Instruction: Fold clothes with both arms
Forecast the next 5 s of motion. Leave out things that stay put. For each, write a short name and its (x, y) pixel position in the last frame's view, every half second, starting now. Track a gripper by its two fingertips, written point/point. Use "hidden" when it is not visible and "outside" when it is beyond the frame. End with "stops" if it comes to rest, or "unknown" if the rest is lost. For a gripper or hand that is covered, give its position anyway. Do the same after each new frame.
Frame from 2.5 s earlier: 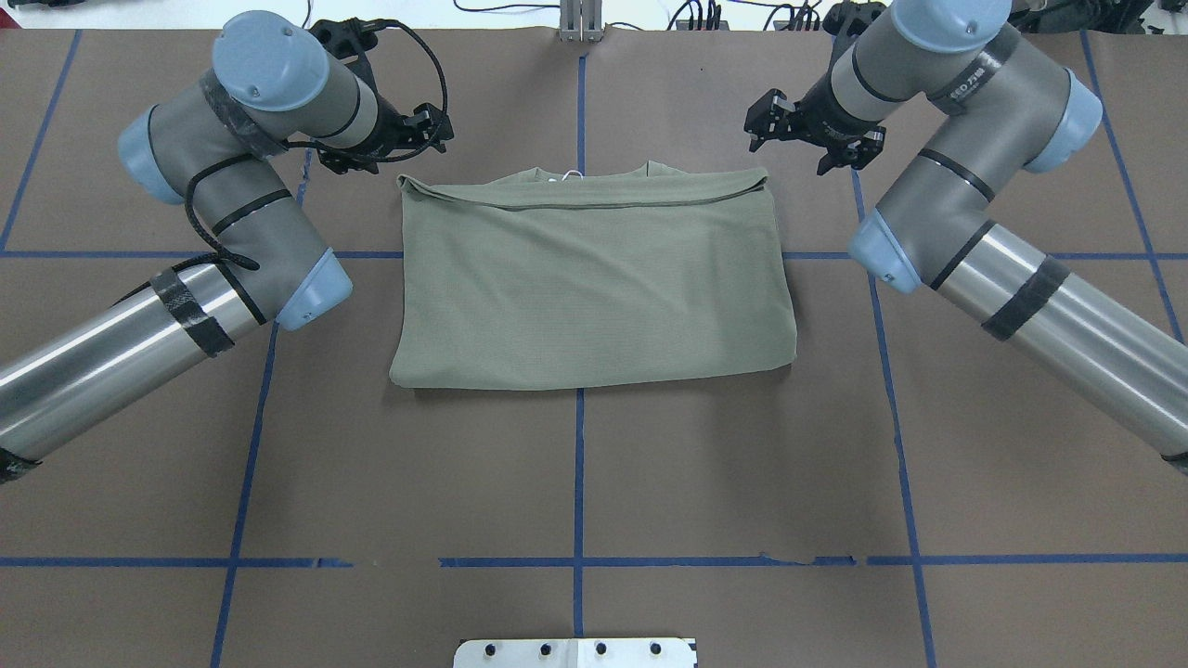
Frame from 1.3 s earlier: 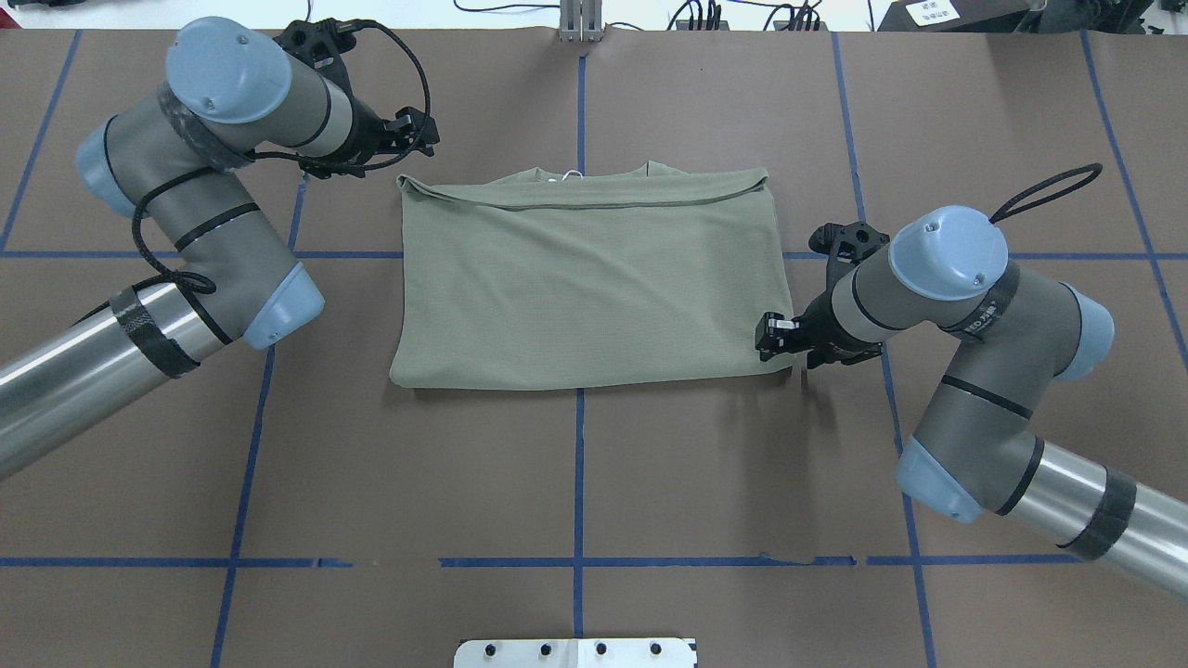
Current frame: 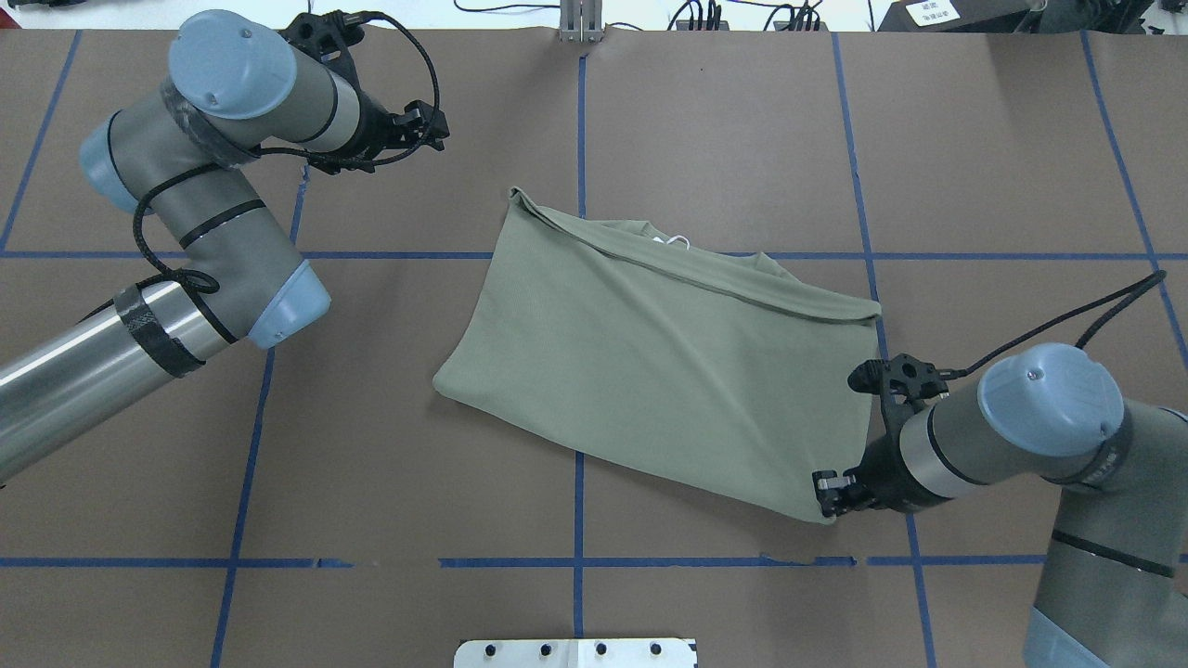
olive green shirt: (670, 356) (727, 459) (739, 469) (739, 469) (739, 469) (734, 466) (724, 459) (674, 415) (631, 369) (611, 336) (605, 325)
robot's left gripper: (375, 163)/(438, 144) (377, 160)/(441, 140) (416, 229)/(482, 207) (470, 405)/(533, 373) (480, 466)/(538, 433) (502, 458)/(522, 447) (499, 415)/(501, 414) (473, 298)/(475, 297) (475, 195)/(477, 194) (510, 134)/(512, 133) (487, 121)/(517, 113)
robot's right gripper: (829, 522)/(833, 522) outside (812, 606)/(875, 604) (814, 437)/(884, 449) (828, 394)/(898, 411) (826, 390)/(896, 407) (829, 388)/(898, 406) (831, 383)/(901, 401) (832, 378)/(901, 397) (827, 376)/(897, 394) (820, 372)/(889, 390)

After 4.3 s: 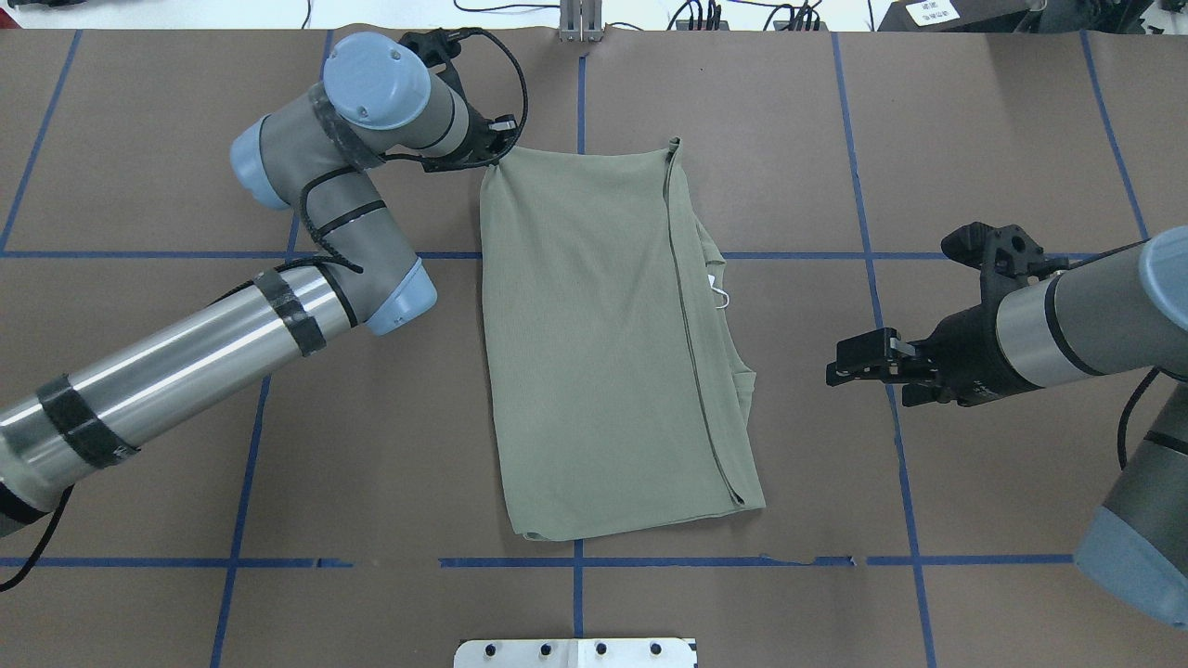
robot's left gripper: (502, 145)/(504, 145) (503, 126)/(514, 123) (438, 117)/(494, 103) (379, 142)/(442, 127) (368, 146)/(434, 130) (370, 148)/(437, 133) stops
robot's right gripper: (828, 376)/(897, 395) (824, 375)/(893, 393) (803, 356)/(872, 373) (722, 302)/(794, 312) (698, 285)/(767, 283) (674, 303)/(740, 299) (664, 324)/(729, 318) (673, 331)/(738, 325) (681, 335)/(746, 328) (688, 334)/(753, 328) (703, 325)/(769, 320)

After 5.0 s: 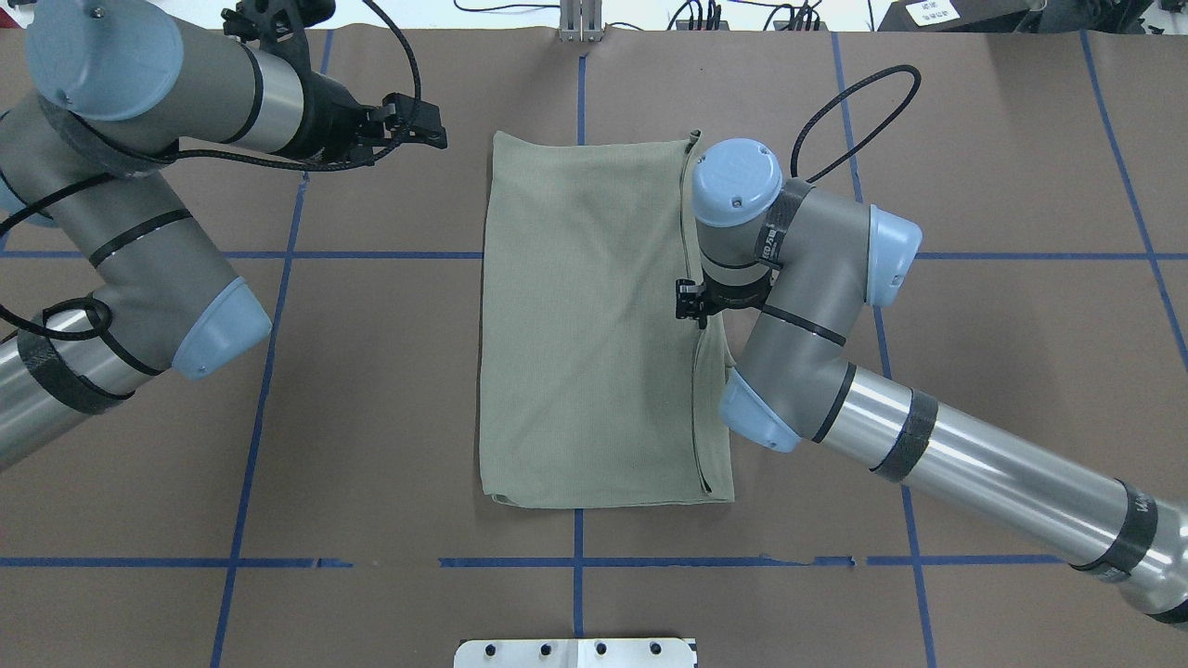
robot's left gripper: (375, 155)/(442, 140) (377, 157)/(443, 141) (380, 162)/(446, 147) (380, 164)/(446, 150) (380, 164)/(446, 150) (379, 165)/(445, 150) (379, 164)/(445, 150) (380, 163)/(447, 149) (387, 181)/(453, 165) (424, 308)/(486, 280) (457, 445)/(519, 409)
robot's right gripper: (704, 324)/(771, 319) (736, 323)/(804, 319) (752, 321)/(821, 317) (731, 320)/(801, 316) (715, 353)/(784, 346) (721, 374)/(790, 368) (731, 405)/(801, 397) (731, 420)/(802, 411) (734, 423)/(808, 413) (720, 418)/(799, 412) (698, 434)/(777, 434)

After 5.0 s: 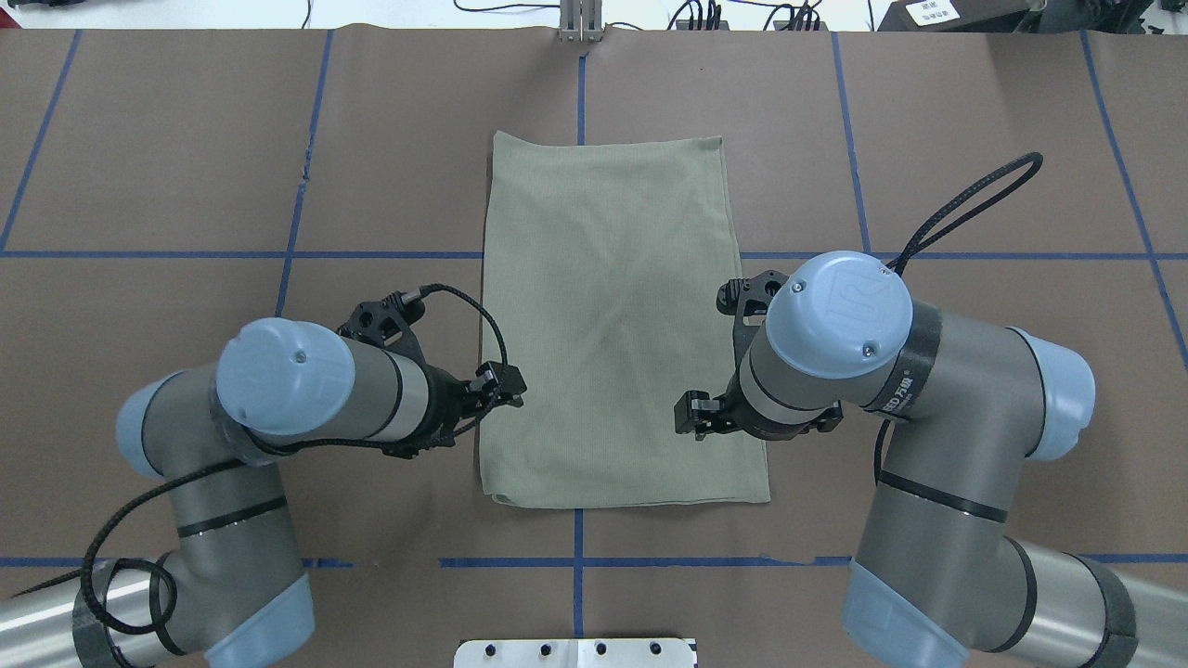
robot's left gripper: (458, 450)/(520, 414) (471, 496)/(527, 461) (478, 492)/(527, 461) (481, 486)/(525, 458) (491, 478)/(516, 463) (501, 471)/(507, 466) (507, 472)/(513, 468) (509, 473)/(516, 469) stops
robot's right gripper: (697, 435)/(776, 435) (688, 441)/(768, 442) (692, 442)/(771, 442) (697, 443)/(776, 444) (698, 443)/(777, 444) (690, 454)/(769, 459) (665, 488)/(741, 514) (669, 477)/(732, 521) stops

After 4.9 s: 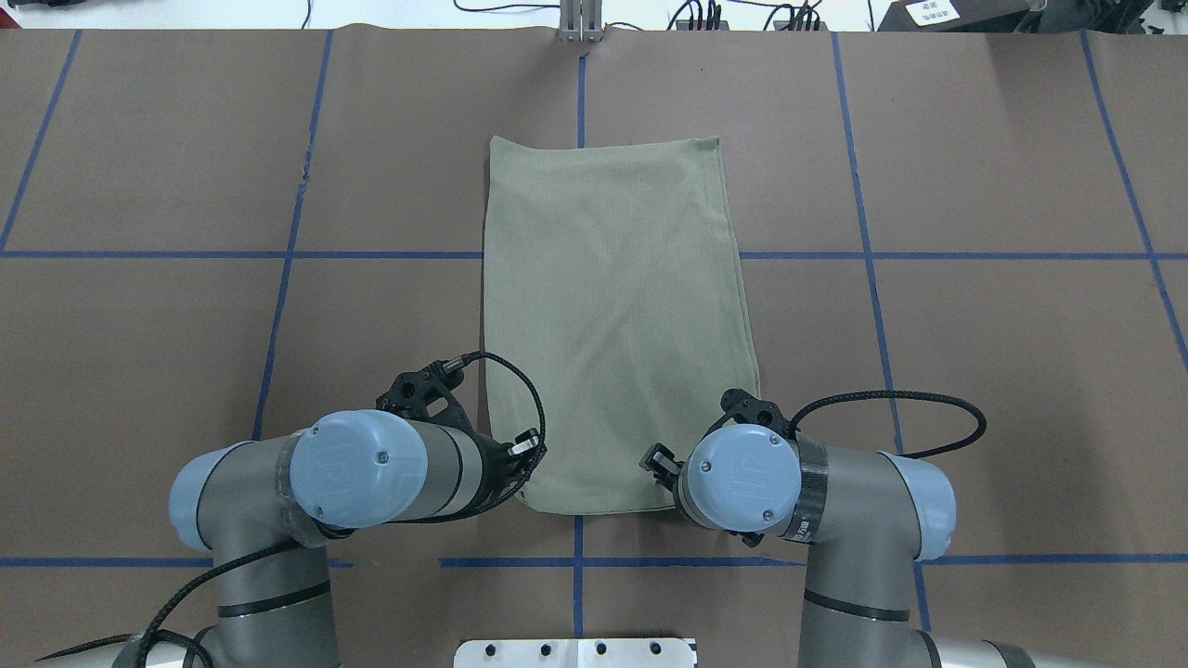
olive green shirt: (616, 332) (617, 334) (618, 337) (613, 366) (608, 395) (607, 408) (610, 359) (611, 337) (611, 314) (611, 301) (611, 299)
robot's left gripper: (516, 473)/(523, 469) (516, 474)/(523, 470) (516, 474)/(523, 470) (512, 478)/(519, 473) (500, 534)/(508, 529) (499, 547)/(507, 543) (509, 424)/(516, 419) (523, 331)/(529, 327) (542, 238)/(550, 232) (467, 186)/(514, 153) (403, 183)/(460, 151)
robot's right gripper: (665, 477)/(724, 519) (669, 485)/(709, 513) (680, 484)/(684, 487) (670, 487)/(674, 491) (635, 544)/(640, 548) (640, 540)/(645, 543) (659, 426)/(663, 430) (666, 311)/(670, 314) (665, 230)/(670, 236) (674, 186)/(710, 223) (672, 175)/(722, 218)

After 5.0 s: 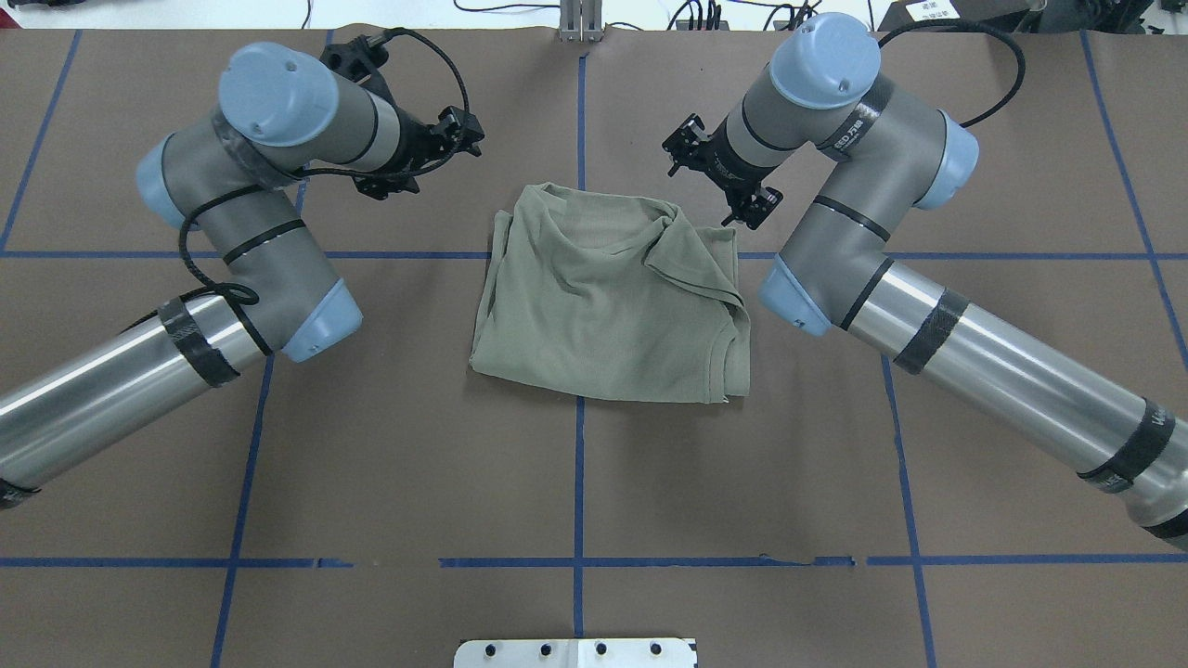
robot's left gripper: (396, 182)/(453, 151) (303, 169)/(364, 152) (285, 174)/(347, 158) (283, 176)/(344, 160) (284, 176)/(345, 160) (288, 177)/(348, 160) (289, 174)/(350, 157) (190, 157)/(253, 147) outside outside outside
robot's right gripper: (671, 176)/(722, 218) (647, 198)/(702, 233) (638, 211)/(691, 243) (650, 223)/(695, 250) (678, 237)/(682, 239) (702, 220)/(712, 227) (700, 176)/(753, 208) (835, 154)/(900, 170) (1012, 196)/(1084, 192) outside outside

